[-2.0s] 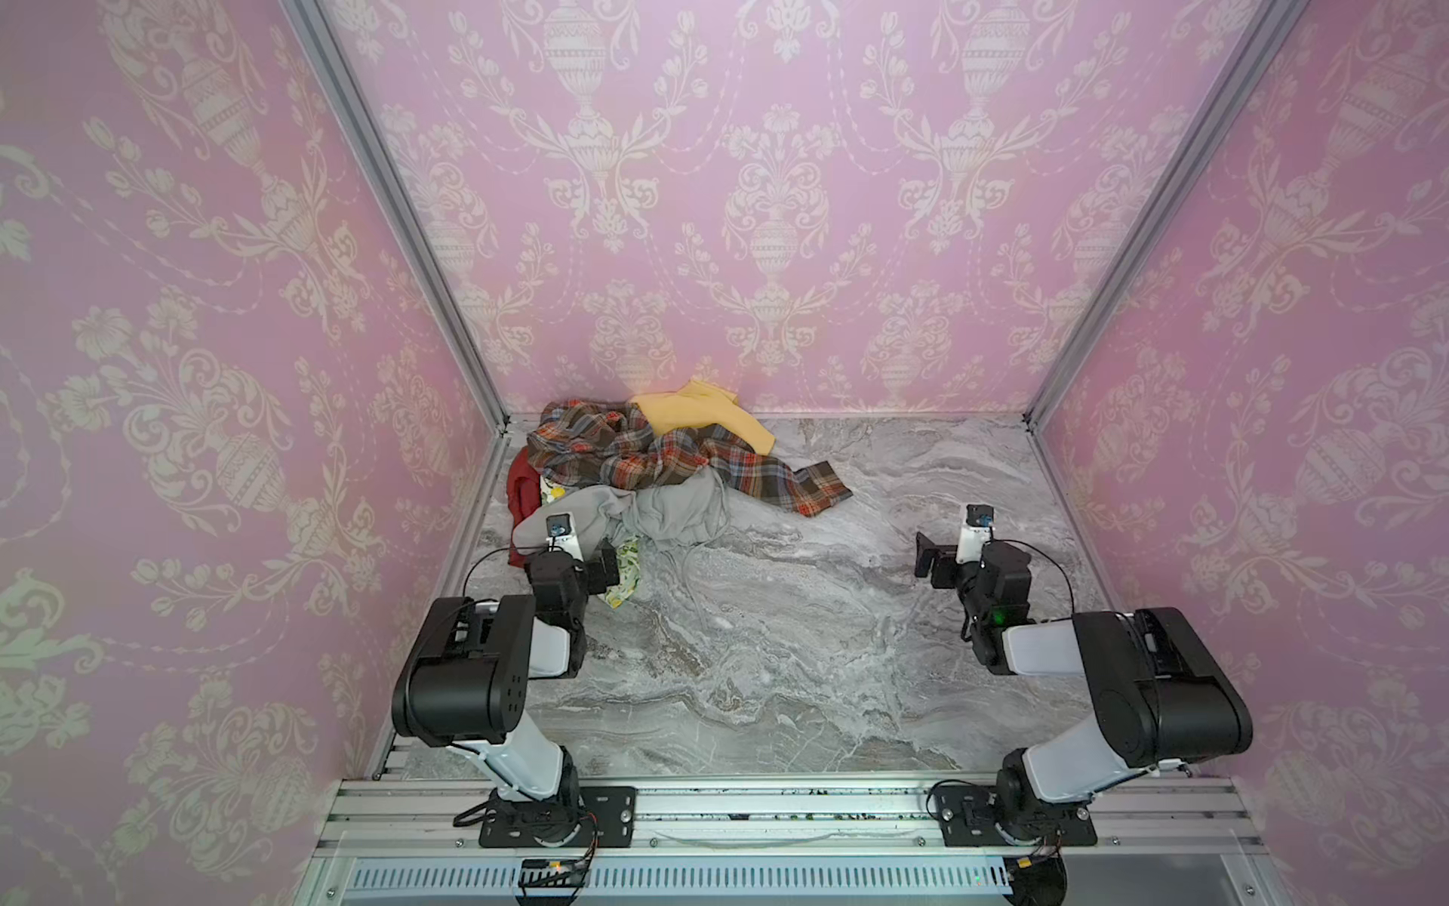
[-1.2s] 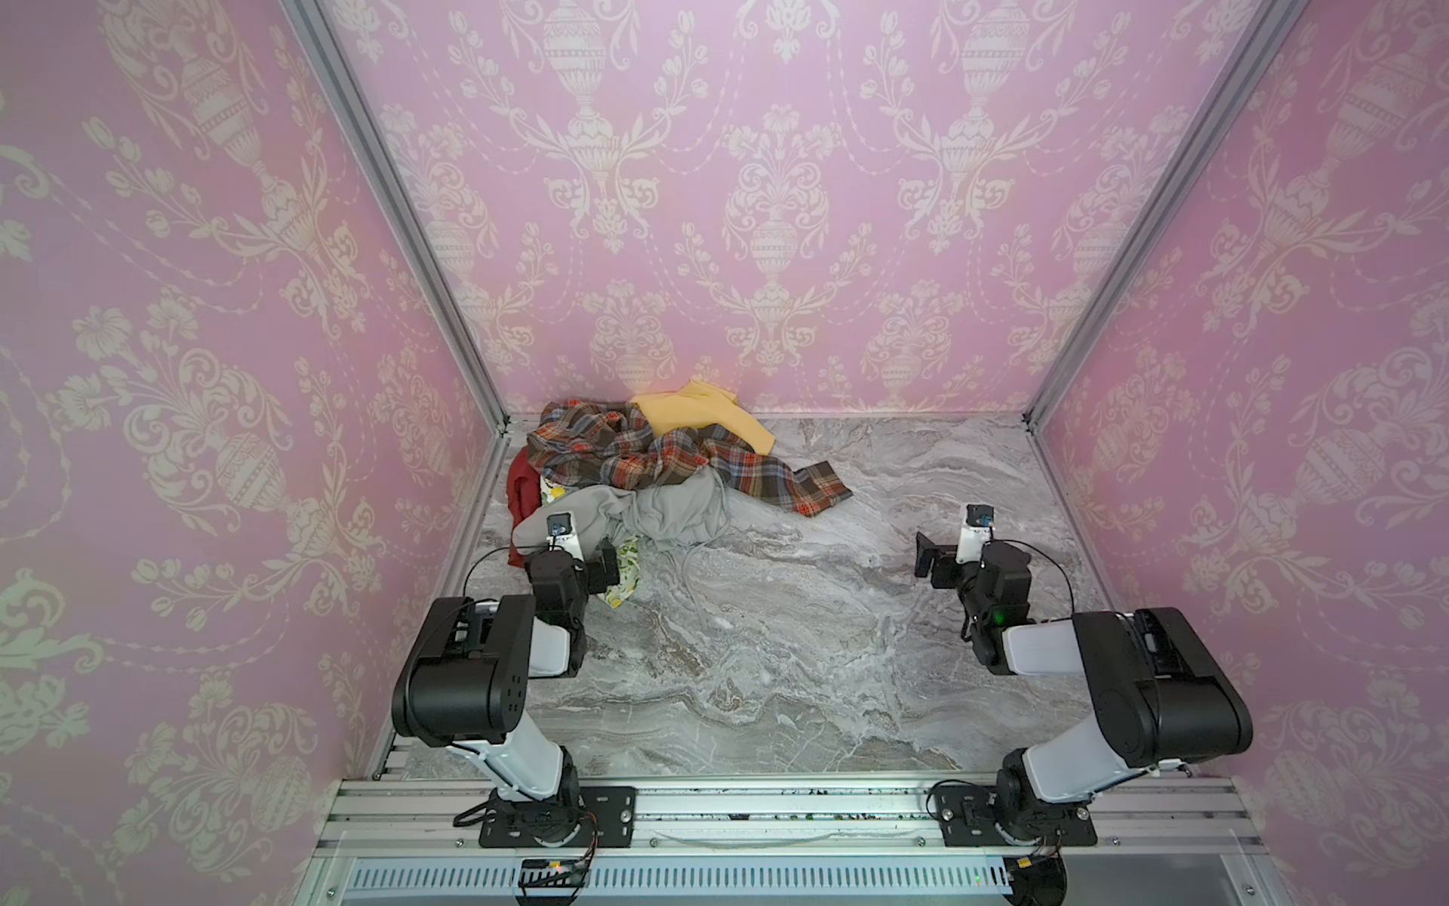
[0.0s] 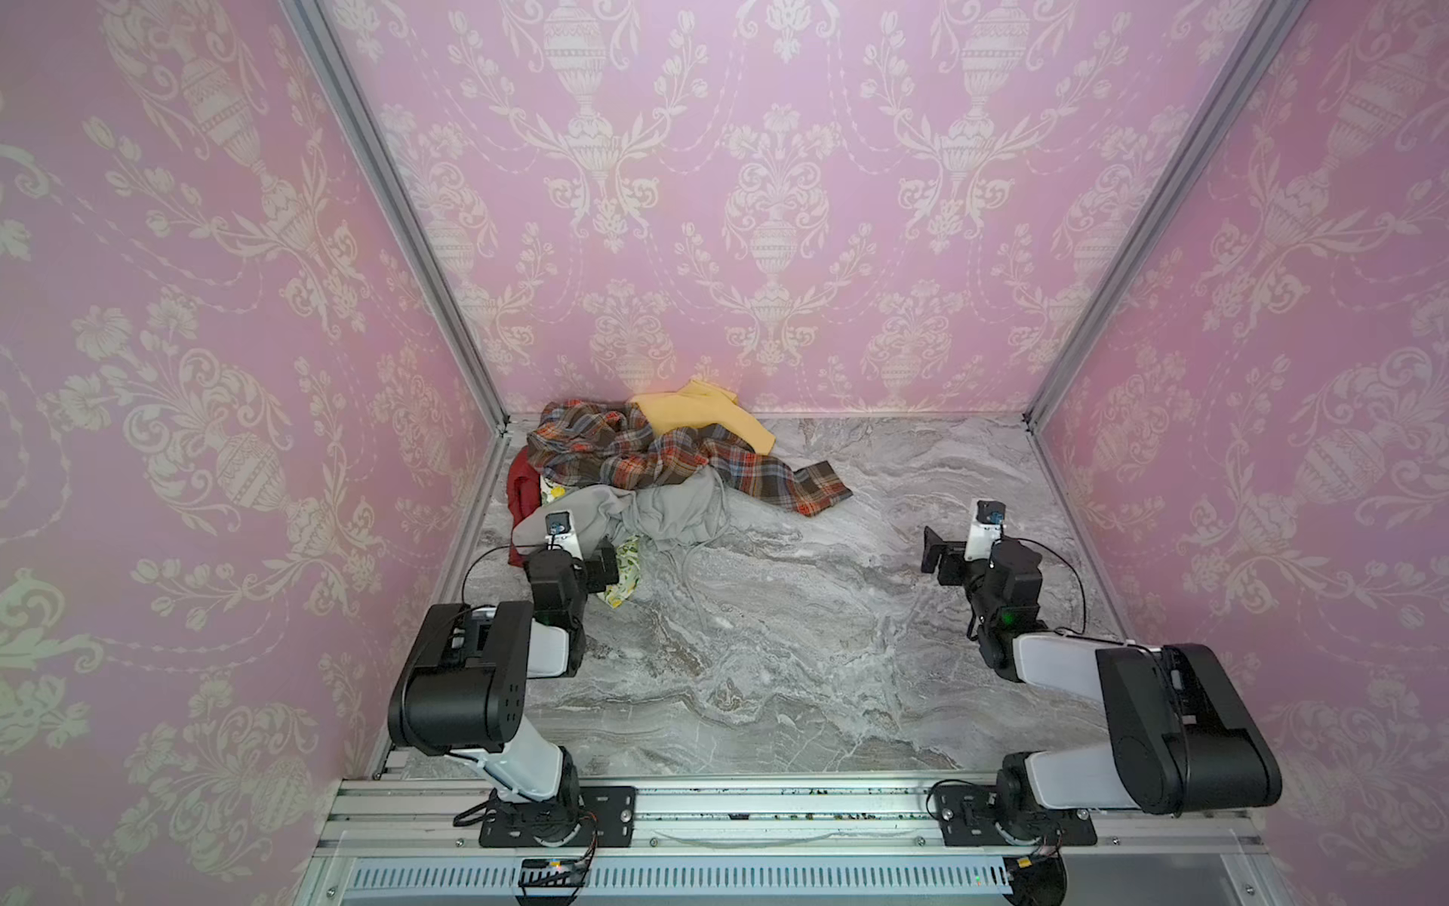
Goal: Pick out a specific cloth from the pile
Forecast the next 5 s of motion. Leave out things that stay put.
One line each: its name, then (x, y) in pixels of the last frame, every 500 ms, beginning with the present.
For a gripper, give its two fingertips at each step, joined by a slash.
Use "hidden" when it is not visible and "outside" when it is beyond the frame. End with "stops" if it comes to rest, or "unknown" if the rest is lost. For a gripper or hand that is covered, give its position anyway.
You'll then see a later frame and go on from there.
robot's left gripper: (551, 547)/(605, 540) (532, 514)/(591, 502) (530, 508)/(595, 497) (551, 534)/(615, 531) (513, 534)/(575, 514) (556, 537)/(606, 518) (599, 564)/(650, 565) (612, 584)/(649, 590) (609, 574)/(639, 578) (618, 569)/(640, 571) (630, 562)/(632, 562)
robot's right gripper: (927, 529)/(983, 531) (942, 503)/(1002, 508) (872, 500)/(929, 494) (814, 531)/(867, 517) (797, 548)/(848, 533) (775, 556)/(824, 538) (765, 560)/(813, 543) (778, 559)/(828, 542) (783, 561)/(834, 544) stops

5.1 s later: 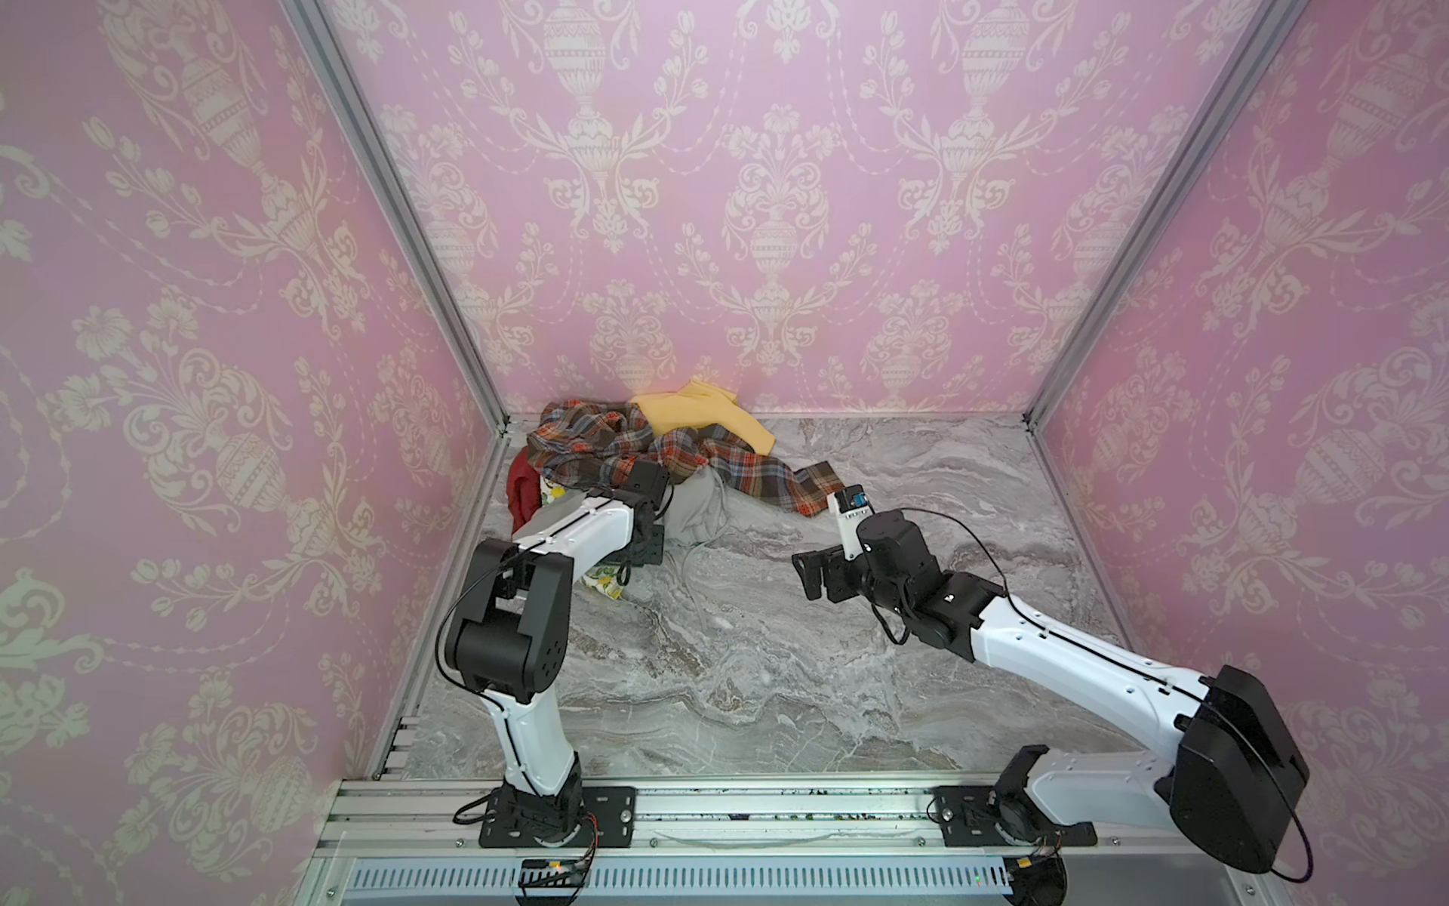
lemon print cloth: (593, 550) (595, 522) (602, 493) (602, 476) (611, 464) (641, 456) (717, 475) (732, 489) (739, 482) (778, 474) (867, 513)
red cloth: (525, 503) (533, 514) (546, 526) (549, 526) (546, 527) (543, 530) hidden (507, 530) stops
grey cloth: (627, 514) (644, 507) (654, 497) (655, 492) (652, 494) (642, 503) (611, 528) stops
robot's left gripper: (629, 556)/(631, 556) (615, 502)/(616, 502) (603, 443)/(605, 443) (597, 394)/(599, 394) (596, 349)/(598, 349) (639, 324)/(641, 323) (695, 350)/(697, 350) (729, 368)/(731, 368) (738, 366)/(740, 366) (709, 399)/(711, 399) (707, 472)/(751, 474)
robot's right gripper: (793, 559)/(845, 543) (794, 555)/(846, 539) (793, 549)/(845, 534) (788, 535)/(842, 520) (783, 524)/(836, 506) (766, 511)/(816, 485) (740, 487)/(787, 452) (723, 499)/(770, 464) (732, 500)/(754, 488) (796, 459)/(798, 458) (904, 453)/(907, 453)

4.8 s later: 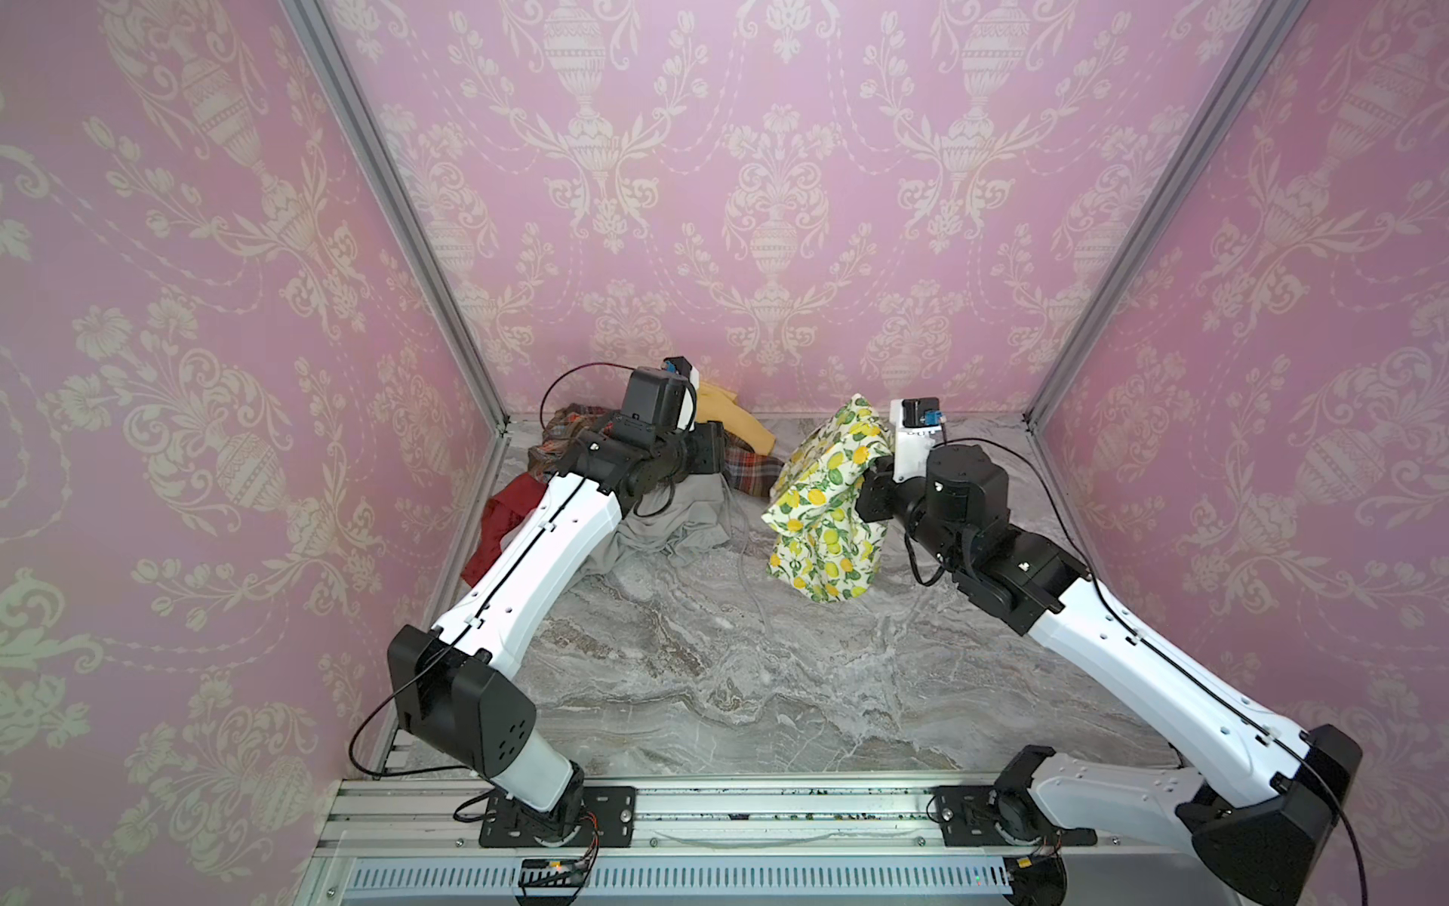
lemon print cloth: (829, 505) (944, 528) (960, 524) (958, 564) (967, 578) (978, 578) (982, 579) (986, 578) (989, 576) (991, 575) (1003, 577)
robot's left gripper: (693, 443)/(728, 442) (727, 506)/(775, 516) (723, 519)/(773, 534) (730, 524)/(778, 538) (728, 534)/(775, 549) (728, 535)/(775, 549) (732, 524)/(779, 538) (727, 518)/(775, 532) (678, 512)/(730, 520) (654, 508)/(708, 514) (642, 507)/(697, 510)
robot's right gripper: (860, 452)/(863, 452) (978, 470)/(981, 470) (1001, 459)/(1004, 460) (1015, 529)/(1018, 530) (1000, 550)/(1003, 551) (992, 556)/(999, 557) (997, 565)/(1038, 556) (978, 528)/(1034, 522) (881, 552)/(927, 561) (872, 564)/(915, 577) (901, 585)/(948, 602)

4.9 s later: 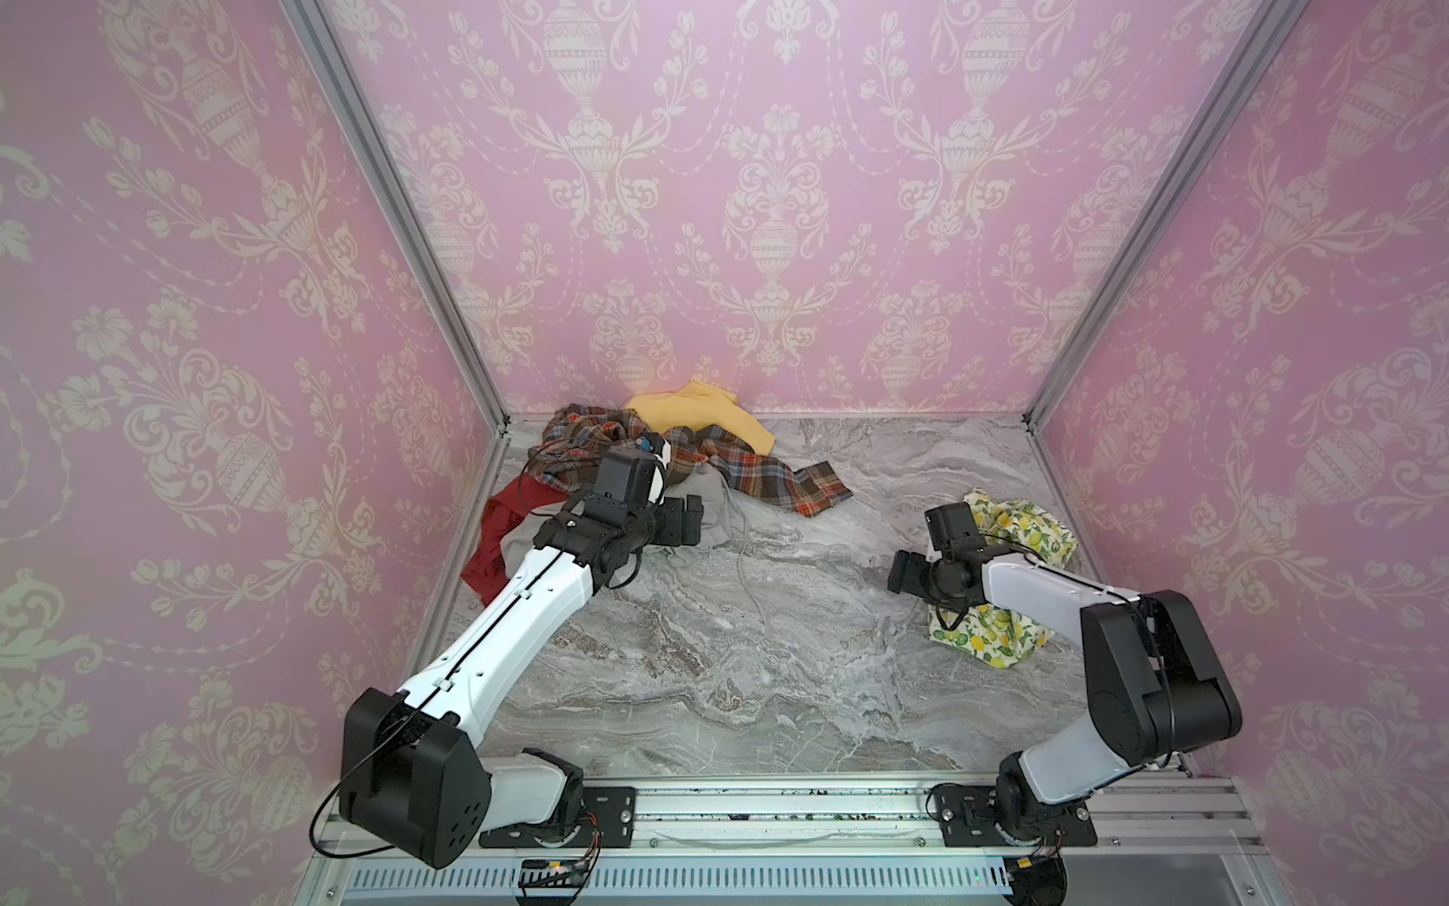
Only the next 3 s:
robot's left gripper: (647, 507)/(701, 511) (595, 513)/(654, 509) (555, 556)/(612, 550) (535, 554)/(592, 542) stops
robot's right gripper: (890, 579)/(935, 594) (921, 557)/(973, 570) (934, 564)/(991, 567) (940, 550)/(997, 554) (928, 548)/(982, 551) (920, 531)/(974, 532) (919, 534)/(973, 534)

